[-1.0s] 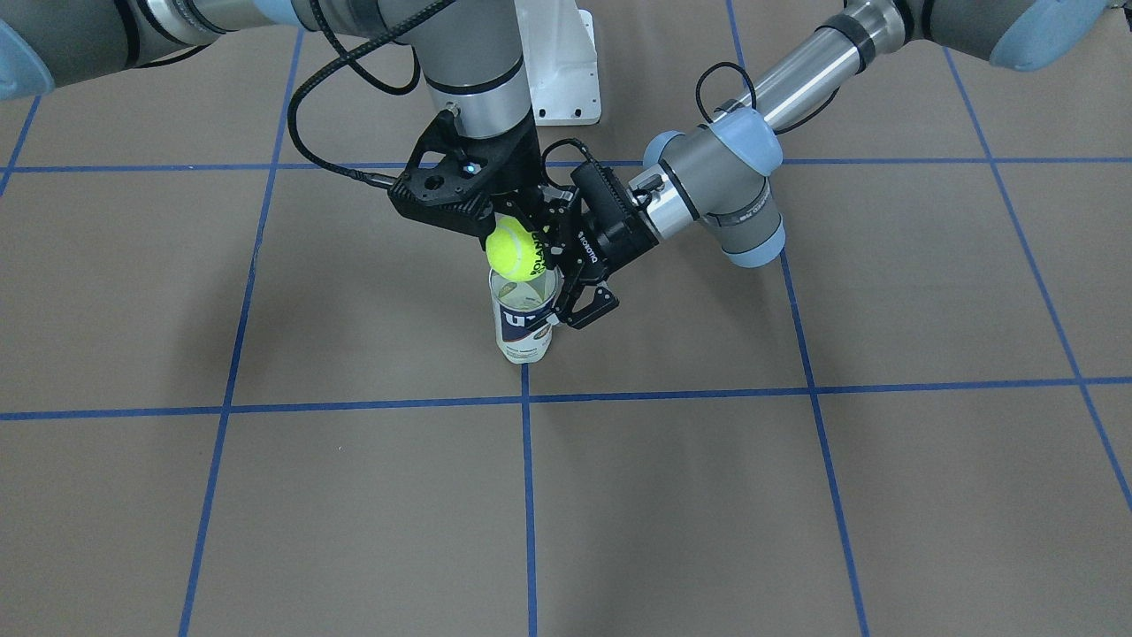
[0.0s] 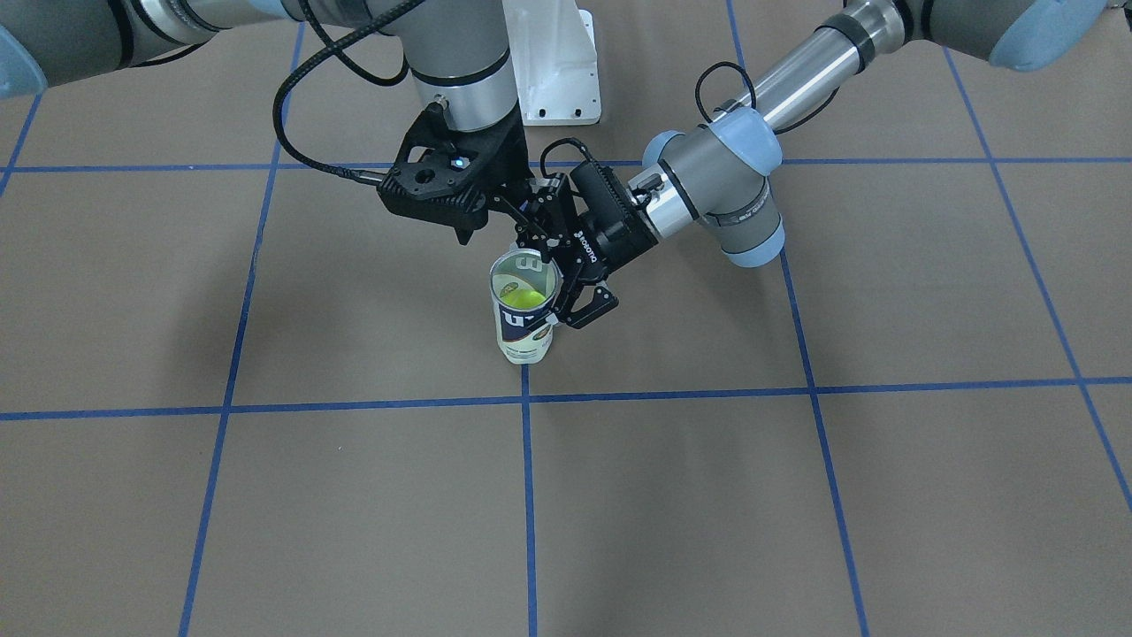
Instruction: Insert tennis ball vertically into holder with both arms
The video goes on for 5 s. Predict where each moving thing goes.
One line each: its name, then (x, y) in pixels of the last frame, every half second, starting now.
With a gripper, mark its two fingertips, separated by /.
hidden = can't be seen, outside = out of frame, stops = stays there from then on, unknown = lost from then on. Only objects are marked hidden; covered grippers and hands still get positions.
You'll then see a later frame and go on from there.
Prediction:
robot's left gripper: (525, 326)/(497, 273) (525, 326)/(497, 272) (528, 325)/(496, 263) (520, 307)/(487, 244) (526, 294)/(485, 227) (683, 348)/(625, 284) (943, 400)/(870, 340) (1112, 395)/(1036, 358) outside/(1118, 331) outside outside
robot's right gripper: (546, 260)/(470, 243) (418, 303)/(335, 296) (207, 367)/(107, 373) (130, 399)/(23, 409) (29, 454)/outside outside outside outside outside stops

